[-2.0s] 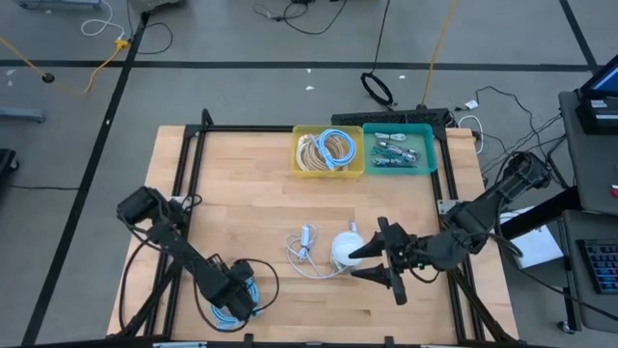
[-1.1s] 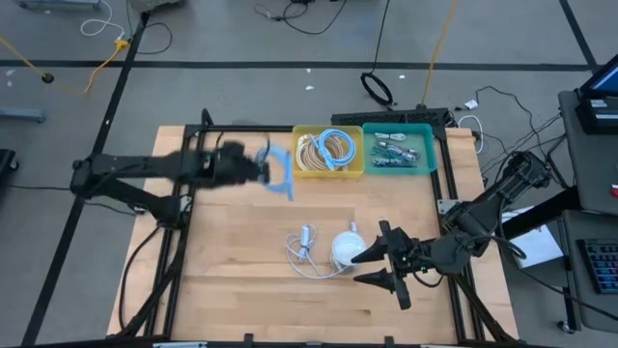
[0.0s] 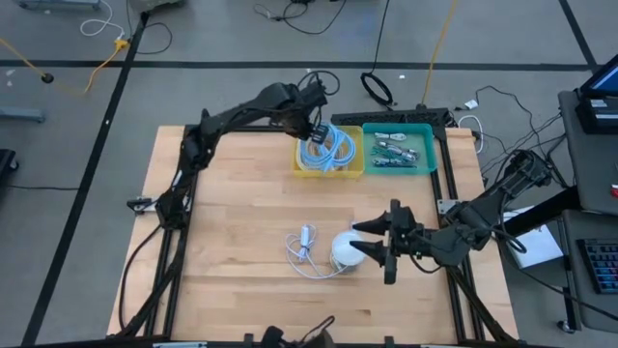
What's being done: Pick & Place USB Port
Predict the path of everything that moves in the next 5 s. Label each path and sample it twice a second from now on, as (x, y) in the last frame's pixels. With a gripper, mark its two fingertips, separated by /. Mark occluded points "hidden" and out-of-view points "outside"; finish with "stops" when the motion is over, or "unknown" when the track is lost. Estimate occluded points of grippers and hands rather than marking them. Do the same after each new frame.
coiled blue cable: (323, 147) (328, 144) (334, 143) (335, 144) (337, 146) stops
robot's left gripper: (303, 136)/(305, 137) (310, 134)/(312, 134) (317, 133)/(320, 134) (318, 136)/(322, 138) (319, 138)/(323, 140) (323, 135)/(333, 140) (348, 140)/(348, 140) (333, 150)/(333, 150) (328, 165)/(328, 165) (335, 161)/(335, 161) (337, 128)/(337, 128)

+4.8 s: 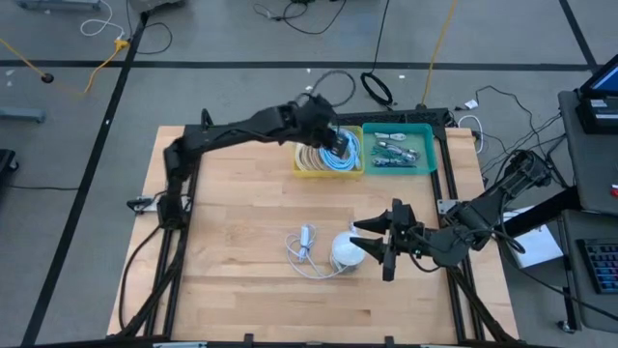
robot's left gripper: (338, 139)/(338, 139) (307, 135)/(307, 135) (257, 171)/(257, 171) (248, 203)/(248, 203) (246, 213)/(246, 213) stops
robot's right gripper: (350, 238)/(354, 225) (373, 214)/(376, 201) (417, 170)/(417, 170) (398, 214)/(398, 214) (394, 221)/(394, 221) (392, 218)/(392, 218) (392, 216)/(392, 216) stops

